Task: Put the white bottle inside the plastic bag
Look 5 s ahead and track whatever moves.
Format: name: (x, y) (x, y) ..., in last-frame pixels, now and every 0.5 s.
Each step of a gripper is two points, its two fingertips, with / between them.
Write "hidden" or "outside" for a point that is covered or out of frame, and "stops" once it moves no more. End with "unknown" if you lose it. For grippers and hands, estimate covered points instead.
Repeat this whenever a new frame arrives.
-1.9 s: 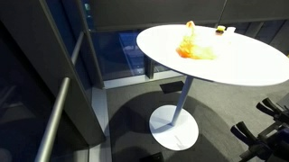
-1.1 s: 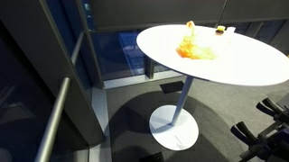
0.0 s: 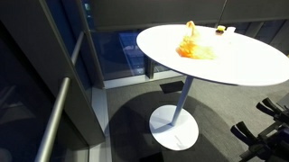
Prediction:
gripper: outside outside outside/(259, 1) outside/(258, 2) (267, 6)/(247, 6) (252, 18)/(234, 19) (239, 28)/(223, 30) (236, 28)/(220, 30) (237, 29)/(221, 30) (234, 33)/(223, 34) (232, 34)/(224, 34)

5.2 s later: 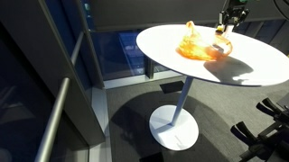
white bottle: (225, 37) (223, 26) (221, 24) (218, 25) (213, 28) (208, 33) (205, 35) (204, 37) stops
gripper: (232, 32)/(223, 32) (229, 20)/(221, 20) (228, 14)/(219, 14) (226, 17)/(217, 18) (220, 25)/(212, 26) (214, 27)/(206, 27) (211, 28)/(203, 29) (209, 31)/(201, 32) (211, 32)/(201, 33) (217, 24)/(202, 26) (236, 8)/(218, 9)

